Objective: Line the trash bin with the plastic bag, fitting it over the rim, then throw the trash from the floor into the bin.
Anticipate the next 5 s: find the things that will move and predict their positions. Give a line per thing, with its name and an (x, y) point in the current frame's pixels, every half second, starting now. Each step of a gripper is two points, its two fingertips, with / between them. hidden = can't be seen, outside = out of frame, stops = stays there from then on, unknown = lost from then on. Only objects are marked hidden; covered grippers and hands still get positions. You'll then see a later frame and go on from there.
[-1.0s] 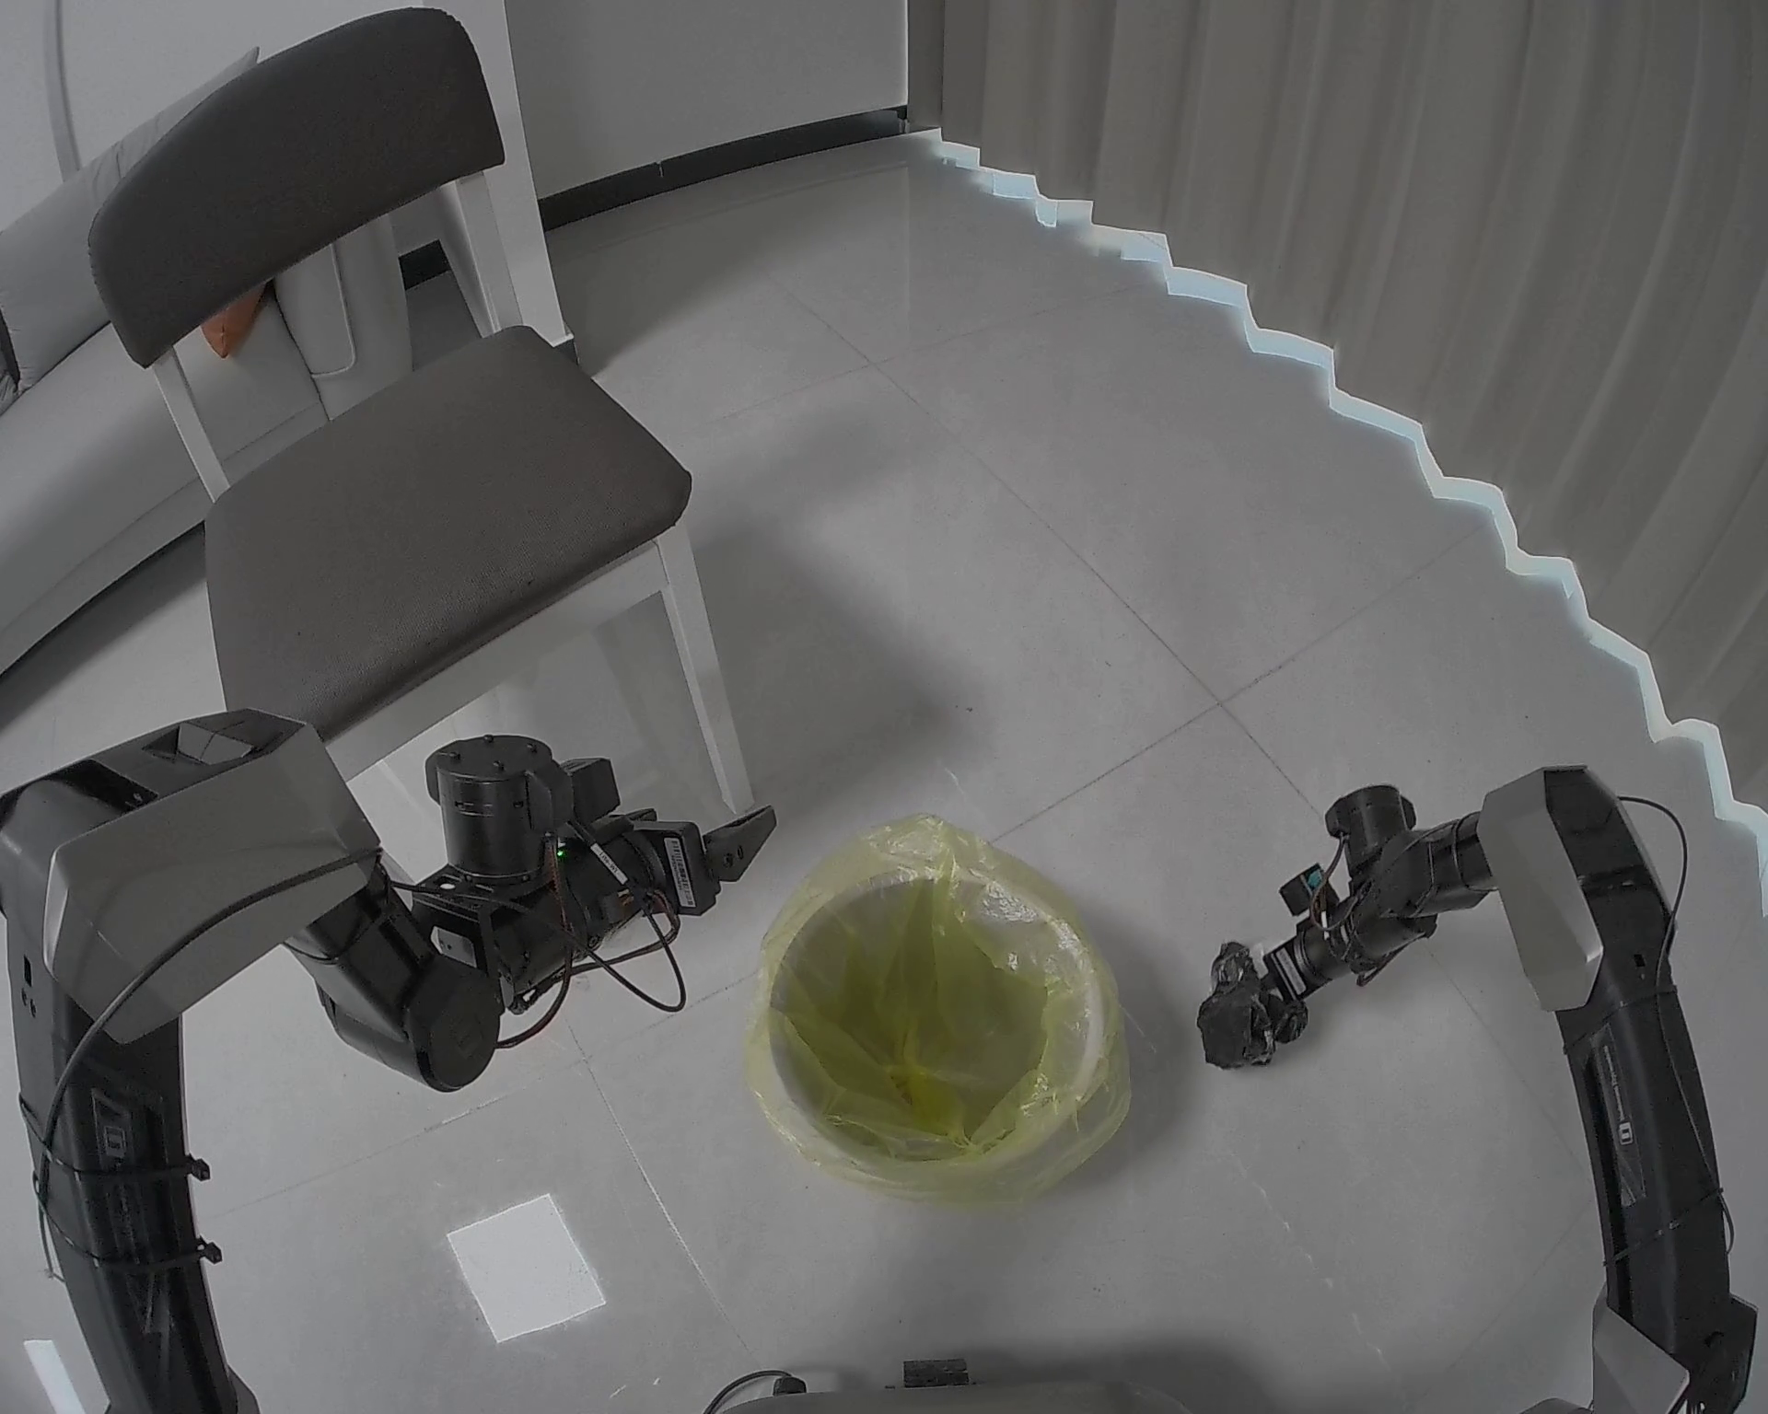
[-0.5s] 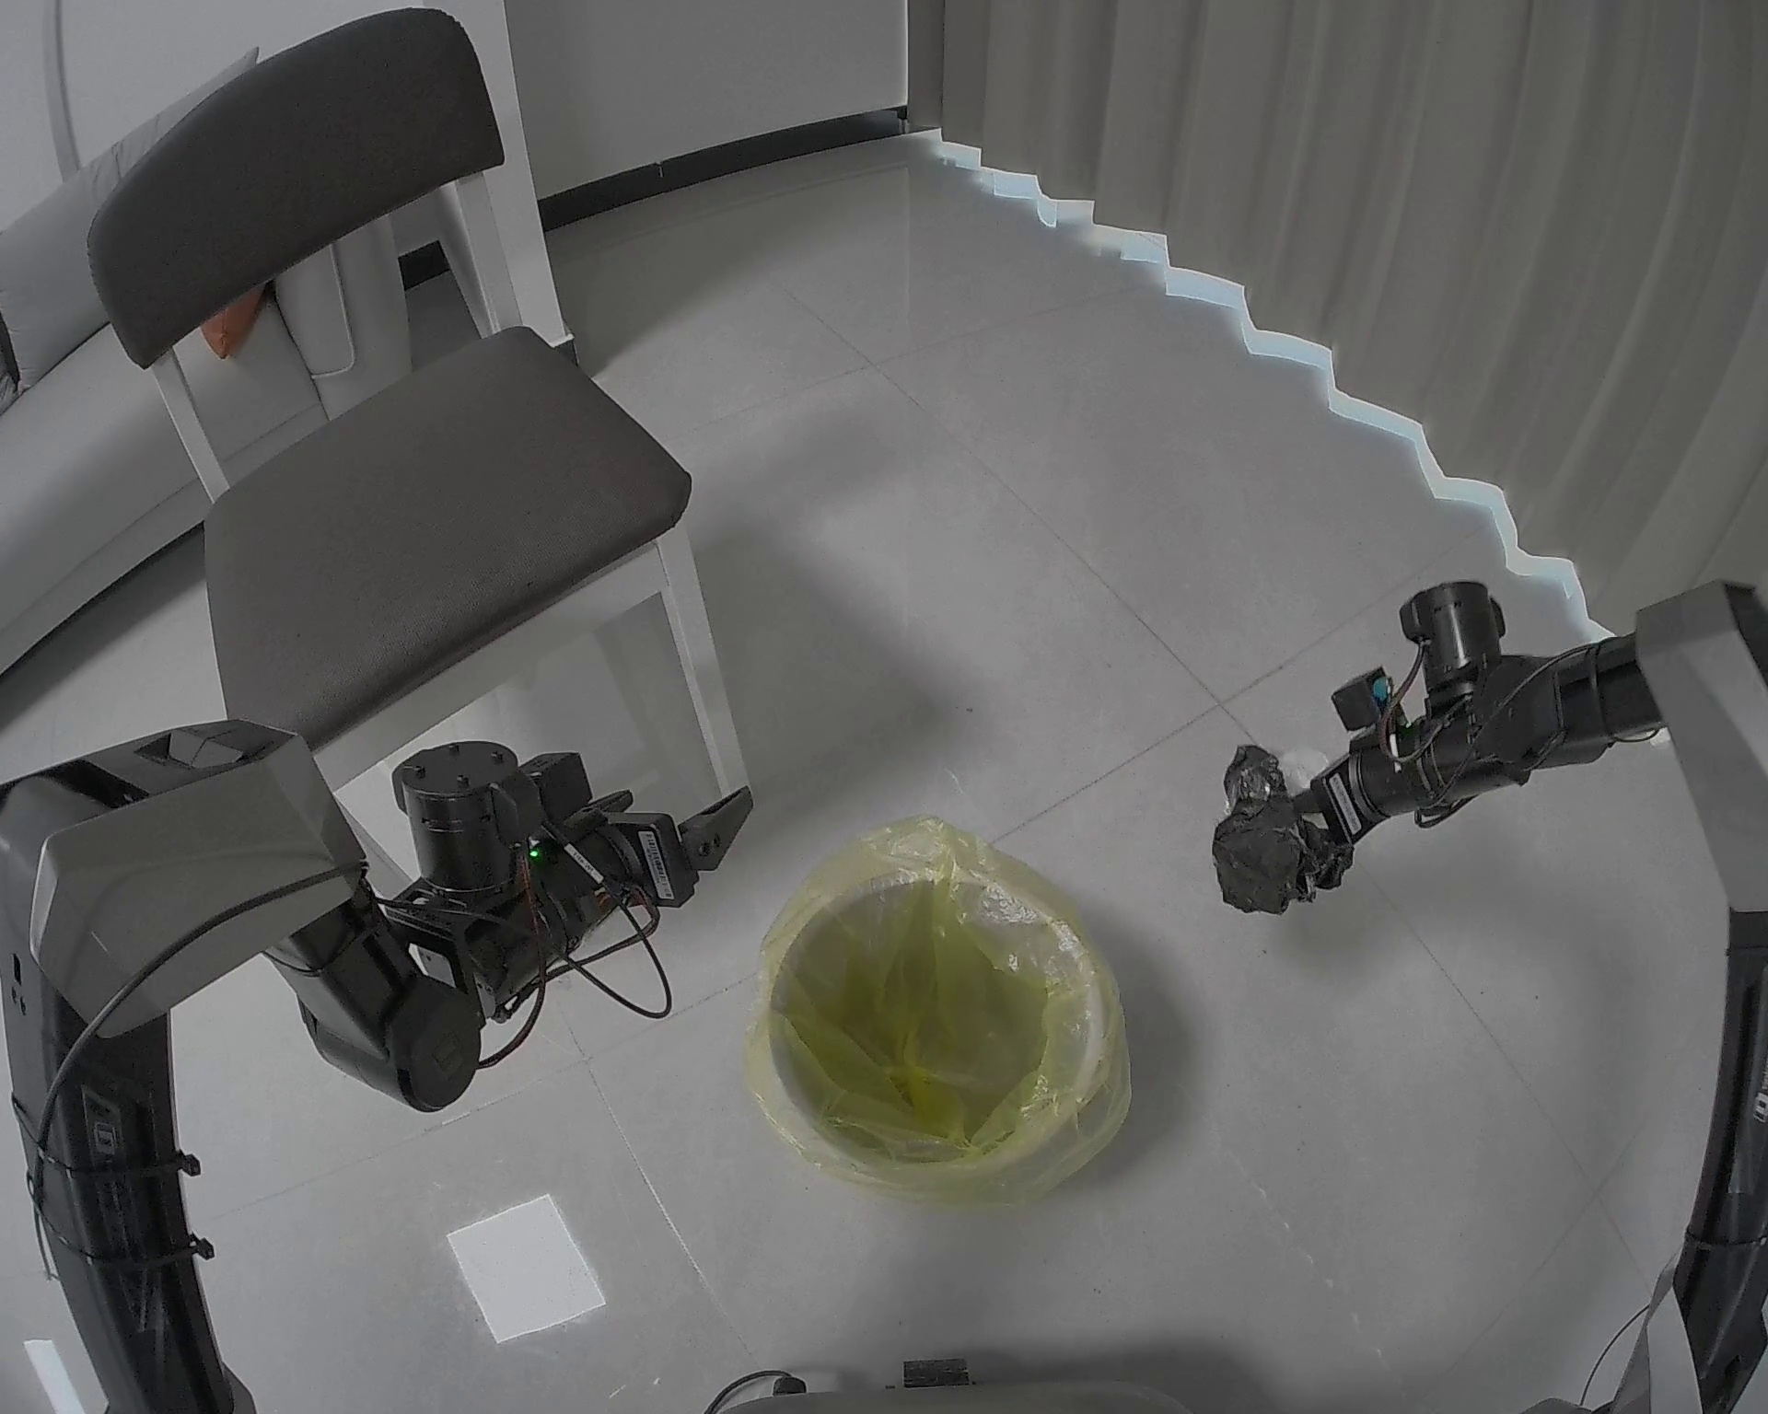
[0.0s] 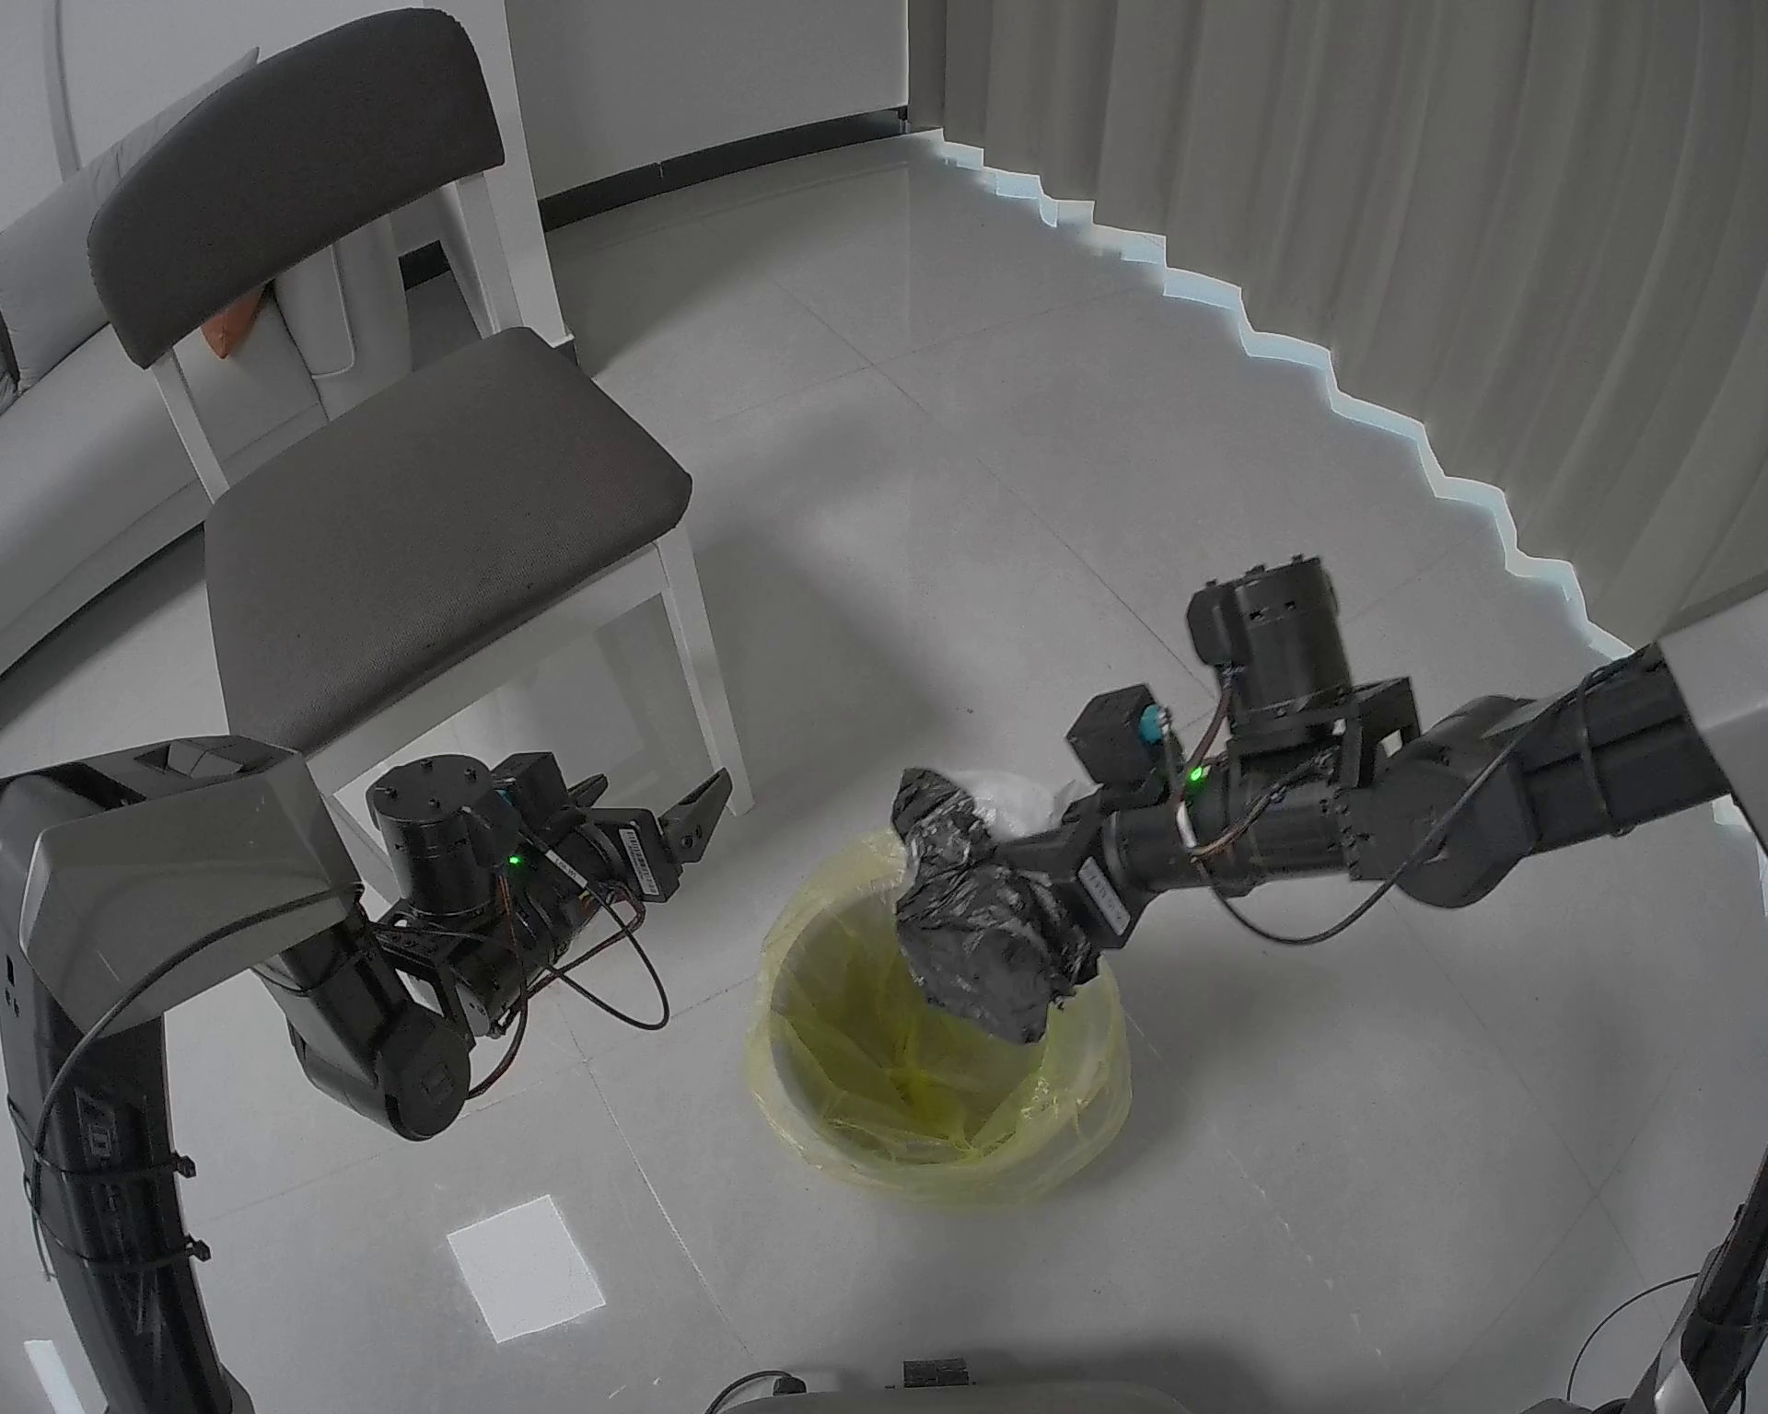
crumpled black plastic: (972, 917) (889, 1014) (894, 1062) (884, 1091) stops
white paper cup: (1005, 820) (920, 931) (924, 979) (917, 1038) stops
robot's left gripper: (610, 790)/(728, 791) (617, 785)/(737, 787) (616, 785)/(736, 787) (618, 796)/(738, 798) (642, 840)/(756, 844) (686, 879)/(791, 886) (718, 902)/(817, 923) (653, 897)/(751, 910) (575, 849)/(677, 857) (538, 830)/(641, 834) (513, 803)/(620, 806)
robot's right gripper: (1006, 853)/(1013, 845) (922, 960)/(928, 952) (935, 1009)/(970, 962) (953, 1004)/(1031, 909) (1039, 956)/(1118, 874) (1091, 951)/(1169, 874) (1115, 943)/(1193, 868) (1121, 945)/(1199, 871) (1121, 1012)/(1194, 937) (1084, 1030)/(1154, 960) (1178, 949)/(1255, 884)

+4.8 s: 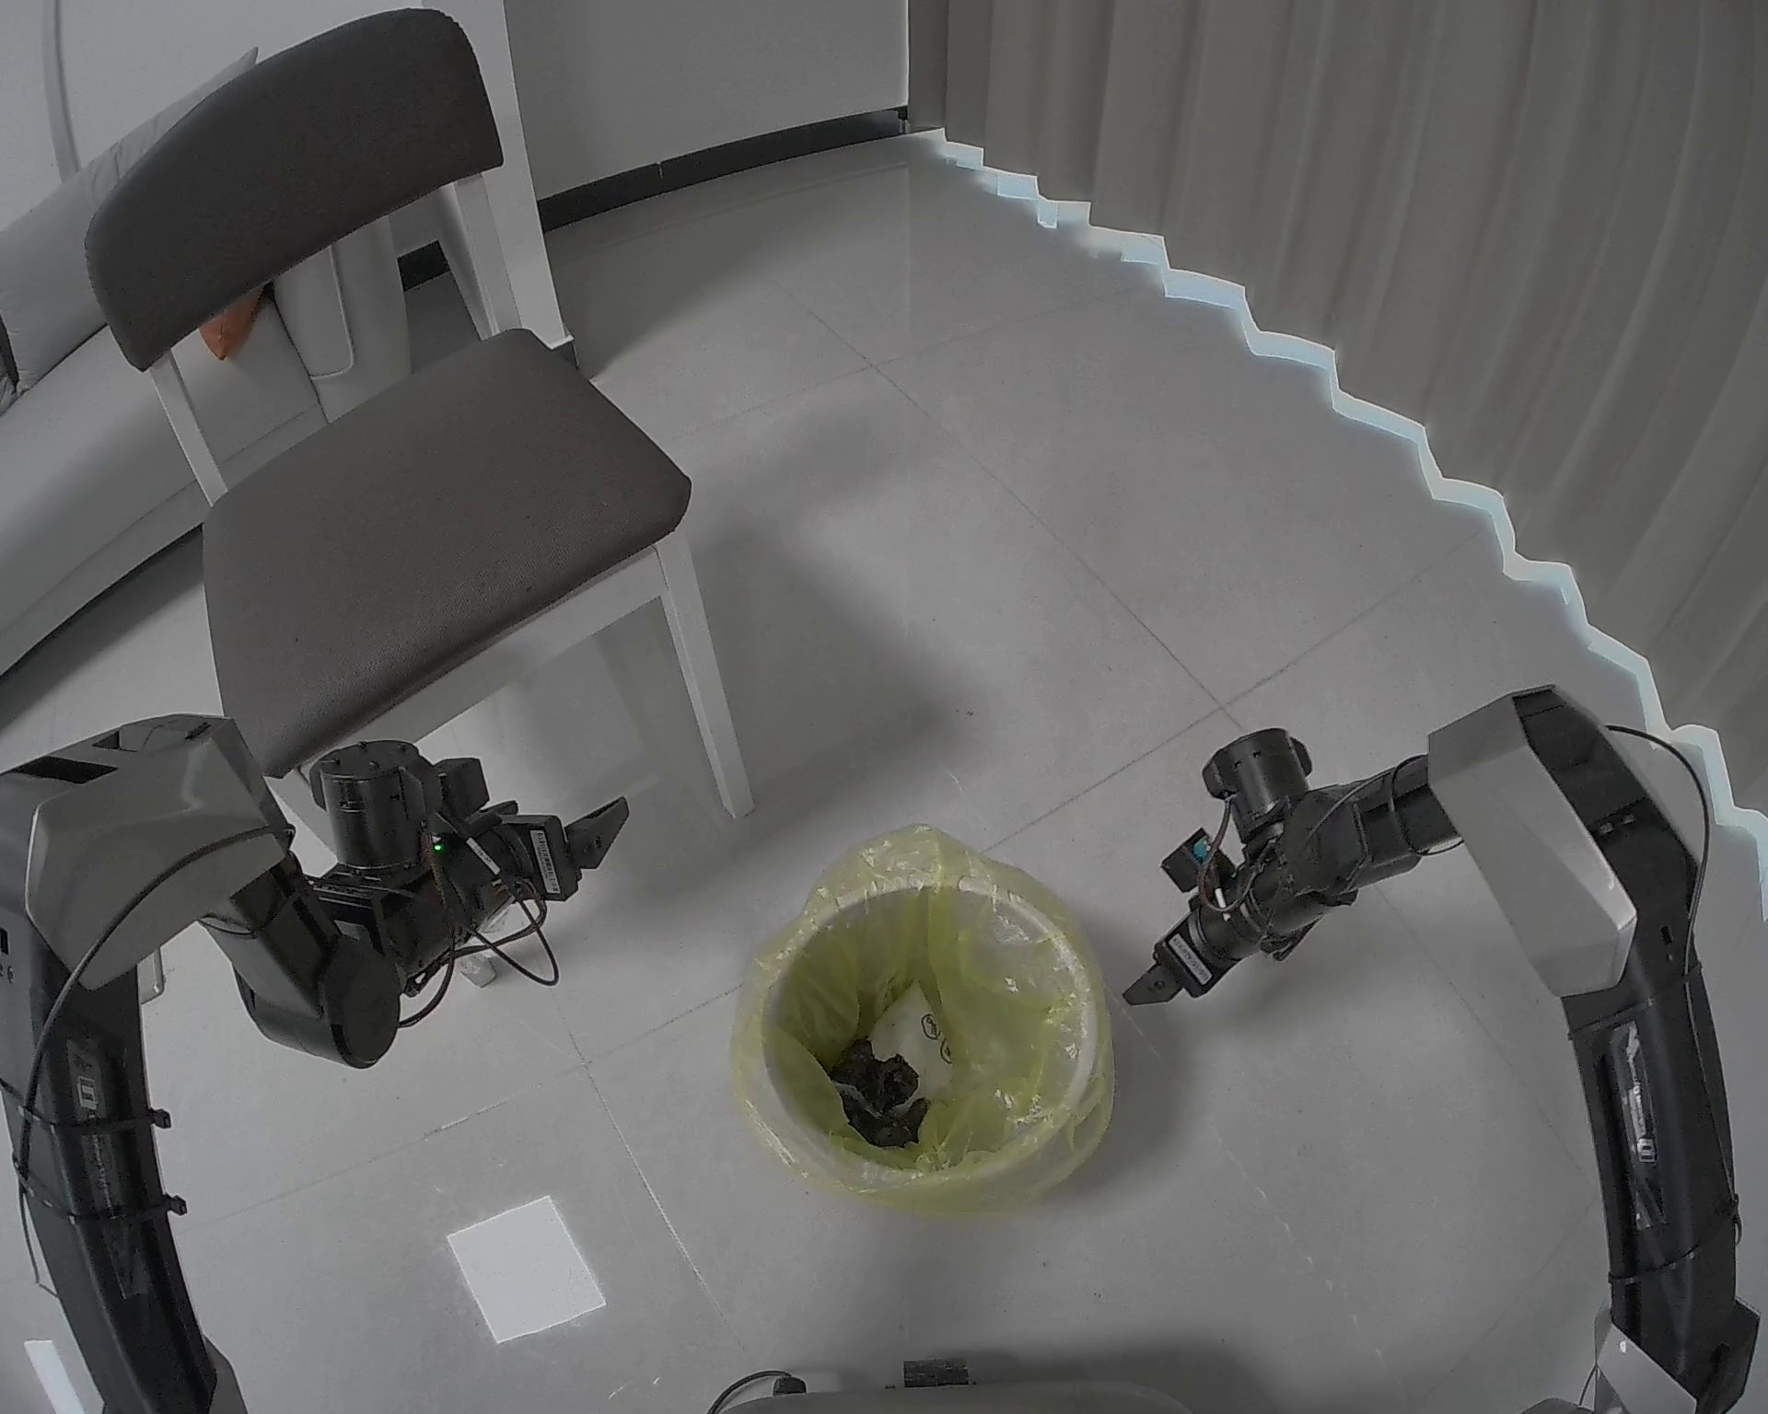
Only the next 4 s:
robot's left gripper: (521, 814)/(626, 817) (483, 756)/(595, 753) (321, 705)/(430, 695) (120, 855)/(200, 886) (94, 1160)/(221, 1235) (98, 1186)/(227, 1257) stops
robot's right gripper: (1129, 996)/(1203, 929) (1240, 841)/(1328, 775) (1435, 687)/(1546, 628) (1749, 835)/outside (1663, 1177)/(1752, 1097) (1658, 1203)/(1755, 1107) (1649, 1217)/(1744, 1115) (1679, 1172)/outside (1675, 1177)/(1766, 1121)

